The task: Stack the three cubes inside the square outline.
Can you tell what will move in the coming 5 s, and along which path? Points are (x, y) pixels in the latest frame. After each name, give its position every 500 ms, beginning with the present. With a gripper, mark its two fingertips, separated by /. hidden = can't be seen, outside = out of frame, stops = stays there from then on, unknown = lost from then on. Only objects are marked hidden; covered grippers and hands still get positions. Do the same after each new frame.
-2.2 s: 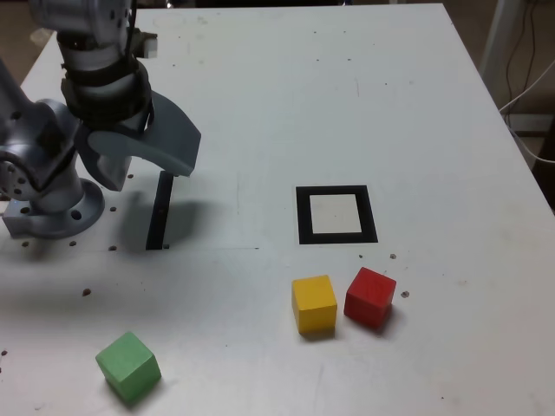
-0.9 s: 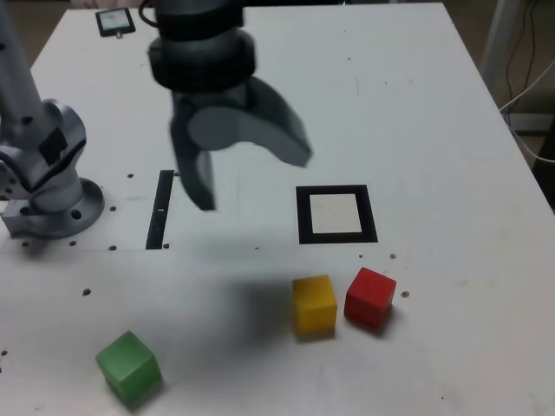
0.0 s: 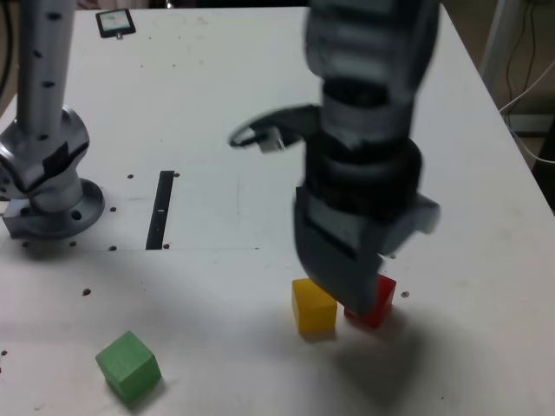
red cube: (370, 298) hidden hidden hidden hidden hidden hidden (366, 218) (334, 193) (326, 198) (335, 206)
yellow cube: (314, 304) (314, 304) (307, 304) (301, 304) stops
gripper: (408, 241)/(343, 291) (425, 274)/(372, 329) (418, 268)/(371, 318) (398, 272)/(352, 316) (393, 298)/(369, 320) (390, 287)/(368, 306) (389, 274)/(373, 285) (385, 221)/(369, 225) (333, 206)/(316, 205) (339, 208)/(321, 206) (354, 222)/(325, 220)

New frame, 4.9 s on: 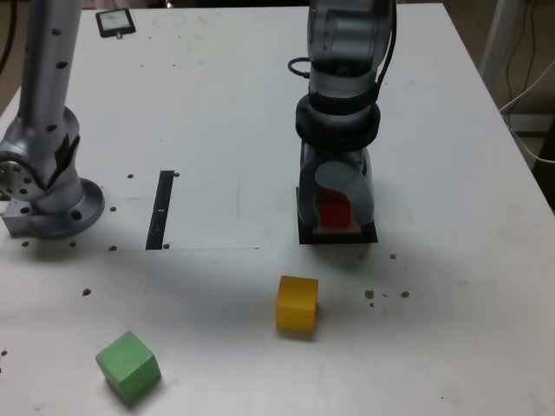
yellow cube: (297, 304) (297, 304) (297, 304) (297, 304) (297, 304) (297, 304) (296, 301) (300, 268) (314, 208) (331, 174) (333, 180)
gripper: (345, 219)/(325, 218) (387, 216)/(310, 211) (365, 195)/(283, 187) (351, 261)/(259, 245) (341, 287)/(258, 269) (321, 322)/(264, 308) (299, 317)/(276, 311) (297, 293)/(280, 290) (316, 194)/(300, 189) (335, 180)/(320, 176) (341, 191)/(322, 186)

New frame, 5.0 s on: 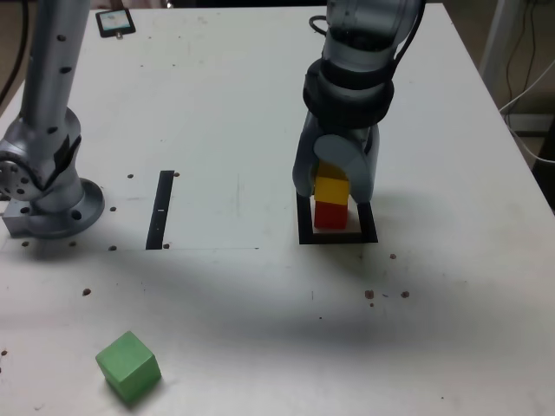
green cube: (128, 366) (128, 366) (128, 366) (128, 366) (128, 366) (128, 366) hidden hidden (116, 346) (135, 297) (171, 213)
gripper: (341, 191)/(322, 186) (378, 200)/(318, 185) (381, 181)/(300, 162) (272, 208)/(188, 185) (176, 312)/(110, 261) (146, 371)/(94, 306) (142, 393)/(97, 334) (140, 395)/(107, 352) (118, 353)/(102, 334) (118, 354)/(104, 338) (175, 205)/(157, 196)

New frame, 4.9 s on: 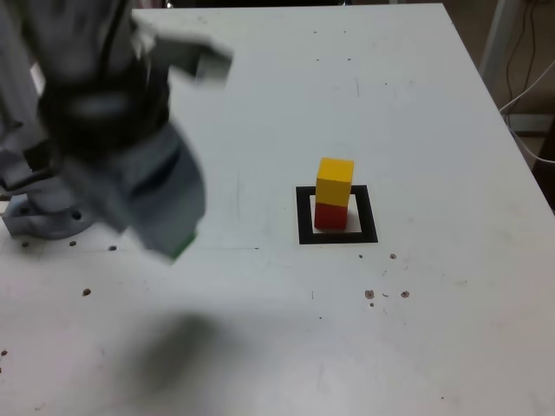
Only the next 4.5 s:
green cube: (162, 225) (226, 130) (267, 113) (317, 131) (331, 140) (335, 149) (335, 154) stops
gripper: (169, 232)/(151, 221) (240, 122)/(217, 121) (279, 112)/(257, 111) (332, 133)/(312, 129) (346, 145)/(327, 141) (361, 151)/(326, 142) (399, 158)/(315, 137) (348, 129)/(264, 111) (215, 161)/(127, 140) (200, 180)/(119, 161)

